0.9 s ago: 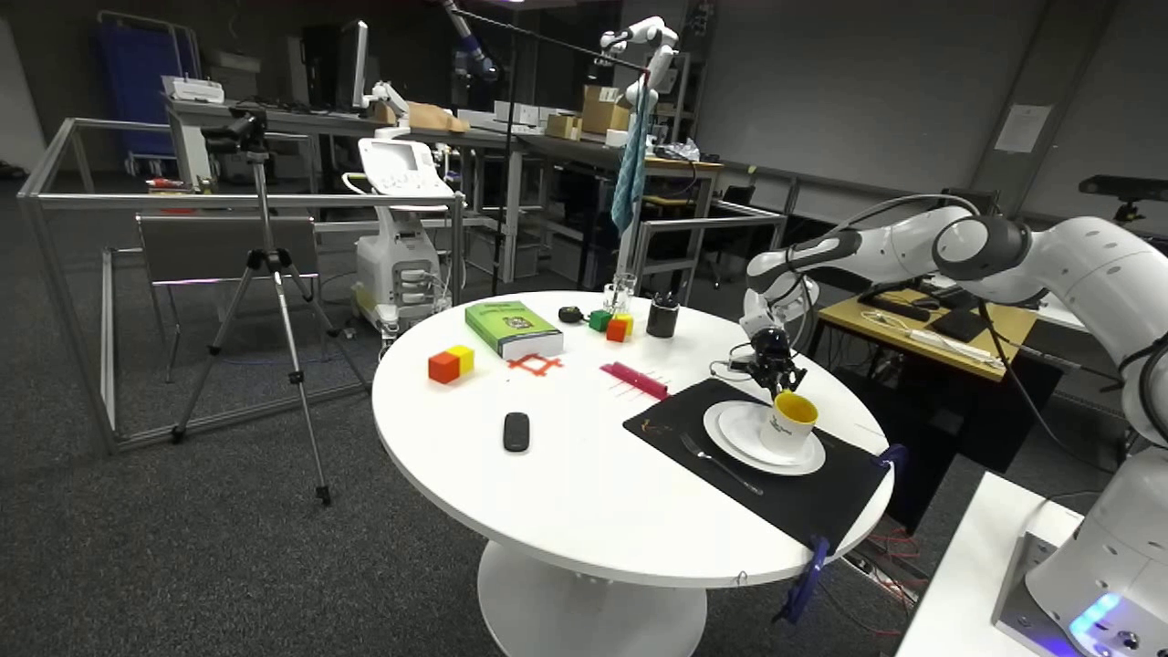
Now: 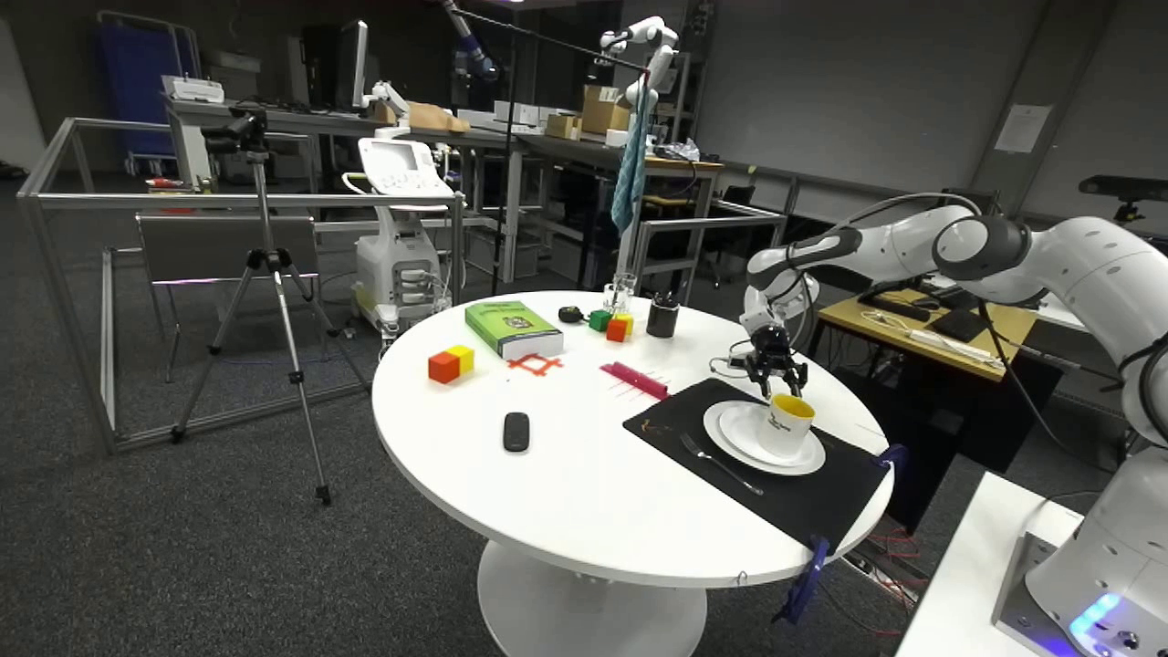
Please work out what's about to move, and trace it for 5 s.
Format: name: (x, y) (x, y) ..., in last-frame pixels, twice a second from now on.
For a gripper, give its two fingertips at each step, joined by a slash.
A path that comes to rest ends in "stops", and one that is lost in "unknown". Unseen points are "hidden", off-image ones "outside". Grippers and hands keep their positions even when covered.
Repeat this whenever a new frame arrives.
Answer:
gripper: (770, 400)/(797, 403) (761, 379)/(802, 385) (743, 353)/(782, 363) (730, 354)/(769, 368) (730, 372)/(770, 385) (724, 380)/(764, 393) (725, 386)/(764, 399) (737, 388)/(777, 400) (760, 391)/(803, 399) (770, 398)/(815, 404) (773, 403)/(818, 409)

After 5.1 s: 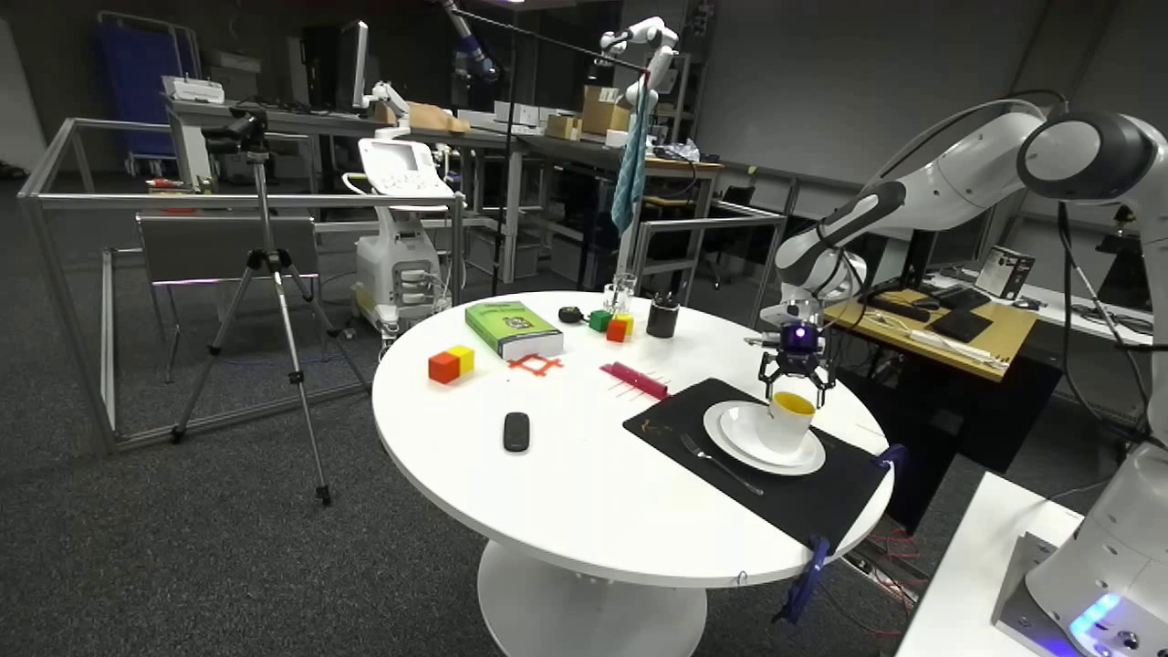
gripper: (772, 403)/(817, 409) (766, 402)/(811, 409) (764, 403)/(809, 410) (763, 402)/(808, 410) (754, 400)/(798, 408) (756, 402)/(799, 408) (761, 396)/(804, 402) (762, 368)/(805, 376) (777, 312)/(820, 323) (805, 288)/(845, 301) (834, 282)/(875, 291)

